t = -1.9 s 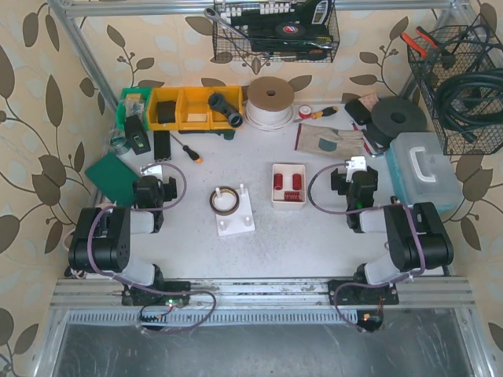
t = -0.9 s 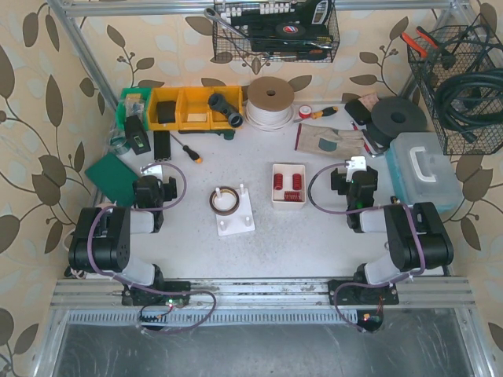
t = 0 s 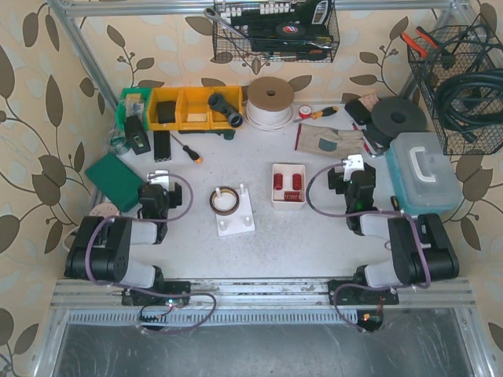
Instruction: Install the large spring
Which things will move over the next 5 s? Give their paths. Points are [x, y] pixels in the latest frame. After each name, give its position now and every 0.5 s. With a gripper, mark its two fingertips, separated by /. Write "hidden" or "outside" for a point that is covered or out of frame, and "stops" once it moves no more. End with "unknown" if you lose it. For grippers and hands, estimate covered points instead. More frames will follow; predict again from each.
brown tape roll: [224, 200] [224, 200] [224, 200] [224, 200] [224, 200] [226, 201] [227, 197] [227, 177] [206, 165] [189, 165] [183, 169]
robot's left gripper: [148, 183]/[175, 183] [119, 157]/[148, 146] [162, 218]/[186, 204] [185, 219]/[202, 206] [206, 210]/[221, 198] [213, 214]/[220, 208] [215, 211]/[217, 209] [215, 194]/[218, 192] [180, 160]/[183, 159] [178, 172]/[181, 171] [171, 179]/[173, 178]
robot's right gripper: [334, 168]/[364, 165] [341, 131]/[371, 139] [273, 184]/[301, 188] [294, 175]/[322, 182] [295, 177]/[325, 183] [296, 177]/[326, 183] [297, 177]/[326, 184] [297, 177]/[326, 184] [294, 173]/[324, 178] [273, 176]/[302, 176] [275, 179]/[303, 179]

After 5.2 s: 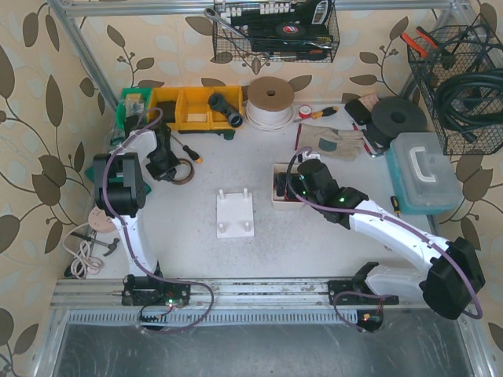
robot's left gripper: [170, 180]/[173, 178] [161, 180]/[178, 168] [188, 210]/[207, 201] [197, 205]/[217, 199] [198, 205]/[217, 201] [198, 201]/[217, 197] [201, 196]/[220, 192] [204, 192]/[224, 189] stops
robot's right gripper: [276, 178]/[305, 178] [277, 176]/[305, 178] [281, 182]/[308, 185] [282, 186]/[308, 191] [277, 179]/[300, 182] [278, 194]/[293, 196] [278, 195]/[295, 197] [275, 199]/[291, 199] [282, 198]/[288, 198] [281, 186]/[289, 185] [283, 190]/[293, 186]

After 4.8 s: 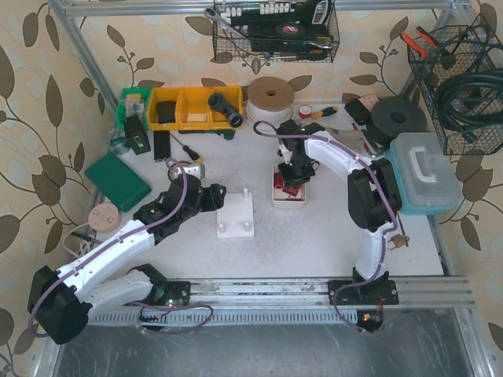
large red spring: [291, 190] [292, 191] [294, 192] [295, 192] [297, 190] [298, 181] [295, 178] [296, 171] [294, 165] [290, 161] [289, 161]
robot's left gripper: [205, 192]/[225, 189] [206, 193]/[225, 190] [206, 193]/[225, 190] [206, 193]/[225, 190] [205, 193]/[224, 189] [211, 195]/[229, 193] [226, 196]/[243, 194] [250, 187]/[265, 186] [273, 173]/[287, 172] [282, 171]/[294, 168] [286, 168]/[296, 166]
robot's right gripper: [286, 187]/[295, 185] [283, 191]/[293, 186] [284, 192]/[294, 187] [288, 192]/[295, 188] [290, 188]/[298, 186] [289, 177]/[297, 176] [290, 174]/[297, 175] [295, 163]/[301, 166] [295, 155]/[300, 160] [292, 151]/[296, 156] [290, 151]/[294, 156]

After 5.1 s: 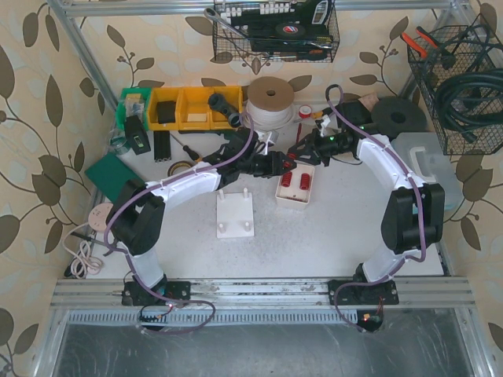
large red spring: [289, 161] [288, 163] [288, 163] [288, 163] [284, 166] [263, 178] [263, 190] [266, 191] [268, 192] [268, 192] [269, 185]
robot's left gripper: [286, 168]/[296, 166] [287, 169]/[294, 168] [286, 170]/[293, 169] [287, 168]/[294, 167] [285, 169]/[291, 169] [255, 187]/[261, 191] [258, 194]/[262, 201] [262, 193]/[266, 200] [263, 193]/[267, 200] [264, 192]/[268, 199] [262, 186]/[271, 200]
robot's right gripper: [290, 151]/[294, 156] [290, 153]/[294, 158] [289, 154]/[294, 159] [289, 153]/[294, 158] [288, 153]/[294, 160] [291, 157]/[299, 164] [275, 170]/[285, 176] [265, 181]/[275, 188] [265, 185]/[273, 191] stops

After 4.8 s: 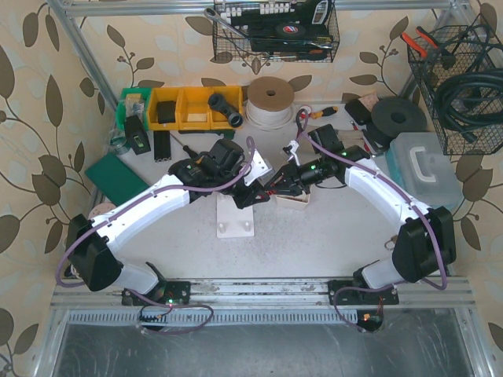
large red spring: [269, 192] [268, 177] [271, 163] [274, 158] [275, 159] [274, 159] [274, 159] [268, 160] [237, 179] [215, 192] [219, 188]
robot's left gripper: [264, 192]/[268, 199] [256, 167]/[269, 178] [266, 145]/[265, 137] [263, 151]/[258, 146] [267, 161]/[265, 154] [274, 164]/[273, 158] [273, 160]/[272, 156] [268, 162]/[269, 160] [229, 175]/[236, 176] [206, 192]/[214, 195] [217, 184]/[225, 187]
robot's right gripper: [266, 188]/[270, 191] [269, 177]/[272, 181] [273, 157]/[274, 161] [278, 153]/[279, 156] [276, 157]/[277, 161] [275, 156]/[276, 160] [276, 154]/[276, 158] [277, 151]/[283, 159] [274, 174]/[294, 178] [270, 186]/[293, 187] [272, 185]/[295, 185]

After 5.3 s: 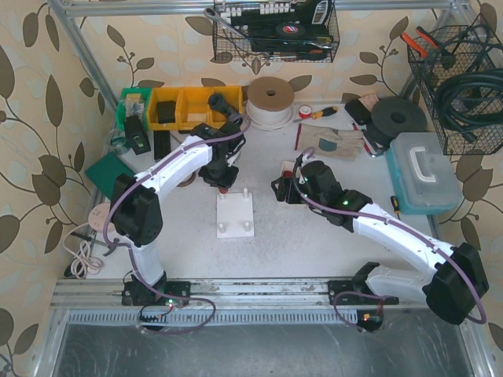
robot's left gripper: [219, 186]/[226, 189] [218, 188]/[225, 191] [218, 187]/[225, 190] [216, 188]/[223, 190] [218, 191]/[225, 193] [220, 191]/[227, 194] [221, 194]/[228, 196] [219, 193]/[229, 196] [215, 188]/[235, 193] [207, 172]/[231, 177] [210, 180]/[231, 178]
robot's right gripper: [273, 184]/[296, 185] [275, 183]/[297, 185] [274, 183]/[297, 184] [274, 183]/[296, 184] [274, 183]/[296, 184] [274, 183]/[296, 184] [274, 183]/[296, 185] [274, 183]/[296, 185] [274, 184]/[296, 186] [275, 183]/[297, 185] [283, 182]/[304, 187]

